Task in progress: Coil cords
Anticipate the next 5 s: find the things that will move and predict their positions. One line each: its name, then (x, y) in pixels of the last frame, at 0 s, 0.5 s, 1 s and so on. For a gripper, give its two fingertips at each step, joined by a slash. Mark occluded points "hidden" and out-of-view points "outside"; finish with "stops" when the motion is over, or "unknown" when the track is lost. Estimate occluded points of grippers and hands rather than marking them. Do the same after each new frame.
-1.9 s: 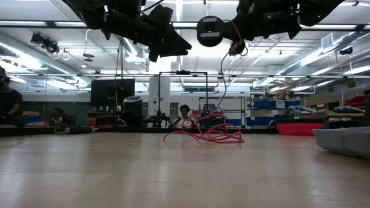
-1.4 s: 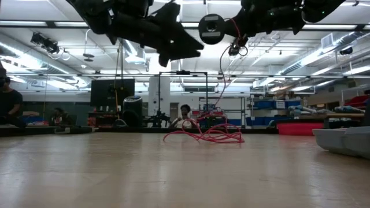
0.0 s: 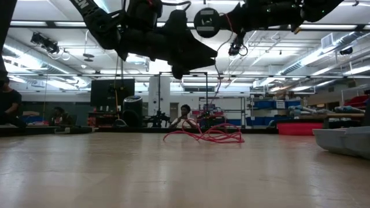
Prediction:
black spool: (208, 23) (205, 17) (206, 21) (206, 25) (210, 37) (215, 53) (214, 52) (215, 53) (214, 55) (210, 55) (212, 51)
red cord: (210, 118) (209, 118) (206, 118) (203, 118) (203, 119) (204, 119) (206, 118) (208, 116) (210, 117) (213, 118) (214, 116)
robot's left gripper: (215, 62)/(217, 54) (214, 63)/(215, 62) (192, 63)/(192, 63) (189, 63)/(189, 63) (188, 66)/(188, 66) (187, 53)/(187, 53) (192, 42)/(192, 42) (195, 30)/(195, 30) (207, 19)/(207, 19) (220, 31)/(220, 31) (220, 30)/(220, 30)
robot's right gripper: (213, 22)/(213, 22) (210, 15)/(210, 15) (216, 26)/(216, 26) (212, 24)/(212, 24) (212, 25)/(212, 25) (218, 45)/(218, 45) (219, 48)/(219, 48) (223, 52)/(223, 52) (222, 55)/(222, 55) (214, 47)/(214, 47) (218, 37)/(218, 37)

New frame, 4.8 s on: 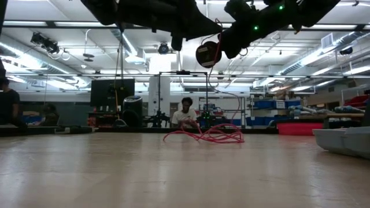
black spool: (209, 54) (216, 45) (213, 34) (208, 22) (205, 15) (203, 12) (203, 11) (207, 8) (212, 6) (217, 4) (219, 2)
robot's left gripper: (221, 31)/(221, 31) (219, 15)/(219, 15) (218, 19)/(218, 19) (220, 21)/(220, 21) (214, 41)/(214, 41) (213, 37)/(213, 37) (211, 35)/(211, 35) (206, 30)/(206, 30) (198, 14)/(198, 14) (199, 14)/(199, 14) (202, 20)/(202, 20)
robot's right gripper: (213, 46)/(213, 46) (226, 41)/(226, 41) (221, 26)/(221, 26) (210, 23)/(210, 23) (213, 3)/(213, 3) (211, 4)/(211, 4) (211, 6)/(211, 6) (212, 6)/(212, 6) (223, 4)/(223, 4) (228, 8)/(228, 8) outside

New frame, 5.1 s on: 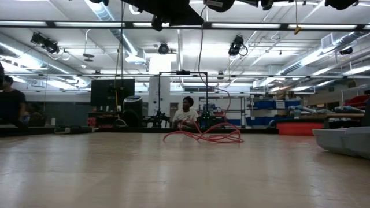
black spool: (219, 1) (221, 16) (222, 27) (223, 35) (224, 44) (221, 29) (217, 12) (213, 4) hidden hidden hidden
robot's left gripper: (203, 21)/(203, 21) (204, 13)/(204, 13) (205, 12)/(205, 12) outside outside (214, 16)/(214, 16) (213, 18)/(213, 18) (213, 20)/(213, 20) (212, 21)/(212, 21) (195, 37)/(195, 37) (187, 22)/(187, 22)
robot's right gripper: outside (227, 8)/(227, 8) (229, 29)/(229, 29) (226, 48)/(226, 48) (229, 44)/(229, 44) (224, 23)/(224, 23) (223, 5)/(223, 5) outside outside outside (230, 6)/(230, 6)

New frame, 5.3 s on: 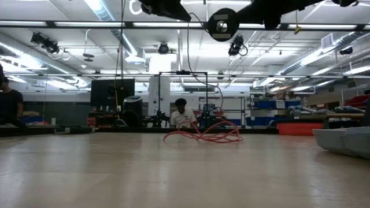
black spool: (223, 25) (225, 38) (218, 39) (209, 30) (208, 30) (206, 20) (204, 14) (205, 9) (208, 10) (212, 19) (217, 28)
red cord: (206, 113) (207, 112) (209, 112) (211, 112) (213, 110) (215, 110) (215, 110) (214, 110) (211, 112) stops
robot's left gripper: (190, 19)/(190, 19) (195, 11)/(195, 11) (210, 5)/(210, 5) (214, 12)/(214, 12) outside outside outside (224, 8)/(224, 8) (207, 30)/(207, 30) (200, 33)/(200, 33) (212, 19)/(212, 19)
robot's right gripper: (230, 18)/(230, 18) (232, 36)/(232, 36) (224, 36)/(224, 36) (213, 19)/(213, 19) (216, 29)/(216, 29) (213, 16)/(213, 16) (212, 10)/(212, 10) (214, 4)/(214, 4) outside (219, 18)/(219, 18) (224, 26)/(224, 26)

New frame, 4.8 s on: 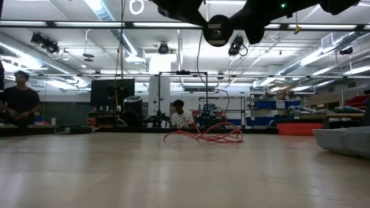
black spool: (218, 31) (216, 24) (213, 20) (216, 17) (219, 14) (223, 12) (229, 10) (233, 8) (233, 8) (231, 14) (230, 19)
red cord: (209, 114) (211, 113) (210, 113) (210, 112) (210, 111) (212, 110) (213, 109) (215, 108) (214, 108) stops
robot's left gripper: (207, 24)/(207, 24) (213, 17)/(213, 17) (214, 23)/(217, 23) (218, 27)/(221, 27) (217, 33)/(219, 33) (217, 32)/(219, 32) (222, 23)/(225, 22) (227, 16)/(229, 15) (219, 12)/(221, 11) (216, 4)/(219, 3) outside
robot's right gripper: (224, 25)/(224, 25) (223, 18)/(223, 18) (220, 14)/(220, 14) (221, 14)/(221, 14) (224, 12)/(224, 12) (229, 7)/(229, 7) (238, 8)/(238, 8) (242, 6)/(242, 6) (241, 5)/(241, 5) (238, 12)/(238, 12) (238, 15)/(238, 15)

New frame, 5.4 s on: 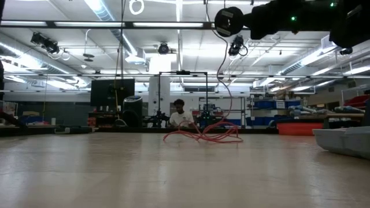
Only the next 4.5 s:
black spool: (230, 22) (227, 14) (226, 10) (226, 13) (227, 12) (225, 9) (223, 8) (222, 15) (223, 37) (224, 40)
red cord: (212, 107) (214, 109) (215, 109) (217, 110) (215, 111) (209, 112) (208, 111) (208, 115) (209, 121) (209, 122)
robot's left gripper: outside (238, 21)/(238, 21) (237, 19)/(237, 19) (247, 11)/(247, 11) (239, 39)/(239, 39) (210, 45)/(210, 45) (208, 39)/(209, 40) (193, 46)/(195, 51) (195, 41)/(197, 43) (210, 42)/(212, 41)
robot's right gripper: (237, 19)/(237, 19) (233, 9)/(233, 9) (234, 3)/(234, 3) (234, 12)/(234, 12) (235, 7)/(235, 7) (234, 6)/(234, 6) (232, 5)/(232, 5) (230, 10)/(230, 10) (229, 34)/(229, 34) (230, 41)/(230, 41)

